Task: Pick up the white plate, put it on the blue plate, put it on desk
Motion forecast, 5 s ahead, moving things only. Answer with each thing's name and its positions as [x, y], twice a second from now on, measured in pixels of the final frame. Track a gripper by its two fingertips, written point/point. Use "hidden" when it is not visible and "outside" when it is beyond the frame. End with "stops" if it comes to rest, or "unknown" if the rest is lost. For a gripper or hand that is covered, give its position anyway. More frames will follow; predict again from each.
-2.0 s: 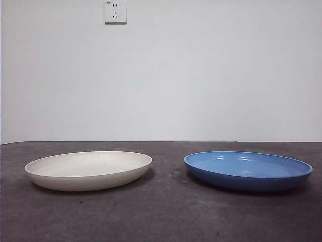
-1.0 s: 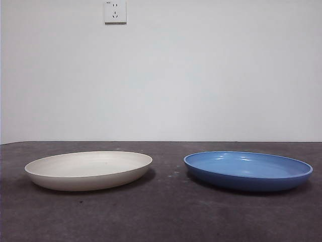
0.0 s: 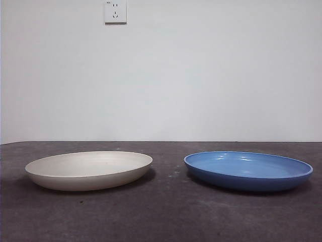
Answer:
white plate: [89, 170] [89, 170] [89, 170] [89, 170] [89, 170] [89, 170] [89, 170] [89, 170] [92, 165] [117, 143] [164, 109]
left gripper: outside outside [5, 53]/[30, 38] [18, 98]/[54, 85] [27, 141]/[66, 131] [30, 164]/[69, 156] [35, 166]/[59, 164] [38, 168]/[48, 168] [43, 158]/[48, 158] [67, 133]/[72, 133] [113, 106]/[117, 106]

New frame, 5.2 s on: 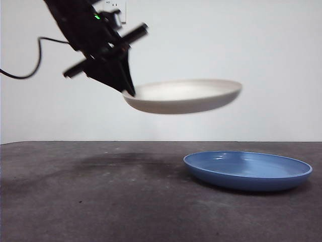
white plate: [182, 96] [230, 120] [243, 154] [246, 159] [248, 163] stops
left gripper: [130, 96]/[134, 96] [173, 117]/[177, 117] [183, 144]/[187, 144] [183, 142]/[205, 136] [161, 85]/[190, 73] [107, 18]/[131, 12] [75, 14]/[91, 0] [72, 23]/[84, 0] stops
right gripper: outside outside outside outside outside outside outside outside [310, 76]/[321, 91] [299, 106]/[321, 120] [286, 144]/[319, 158]

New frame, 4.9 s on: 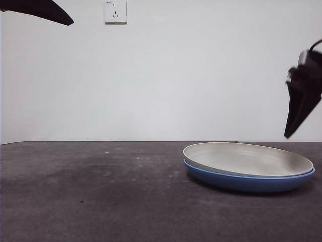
white plate: [249, 163] [249, 163] [249, 163] [247, 157] [247, 126] [203, 112] [164, 138] [156, 162] stops
blue plate: [250, 172] [250, 172] [249, 172] [248, 165] [248, 133] [203, 118] [165, 144] [156, 169] stops
right gripper: [286, 137]/[321, 151] [286, 162]/[313, 174] [296, 171]/[305, 175] [296, 162]/[303, 164] [294, 127]/[301, 129] [250, 112]/[257, 114] [214, 138]/[221, 141] [206, 163]/[214, 166] [201, 158]/[222, 168] [205, 120]/[229, 133] [231, 60]/[256, 77]

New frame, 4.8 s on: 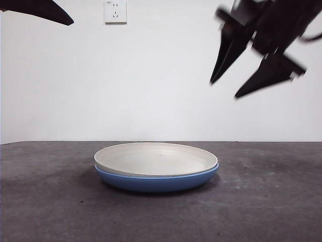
left gripper: [72, 23]/[84, 0] [72, 23]/[84, 0] [72, 23]/[84, 0] [76, 9]/[82, 0] [79, 1]/[81, 0] [79, 1]/[81, 0] [79, 1]/[81, 0] outside outside outside outside
right gripper: [211, 83]/[236, 97] [255, 32]/[281, 54] [282, 4]/[305, 34] [289, 14]/[301, 27] [289, 19]/[295, 22] [284, 17]/[289, 20] stops

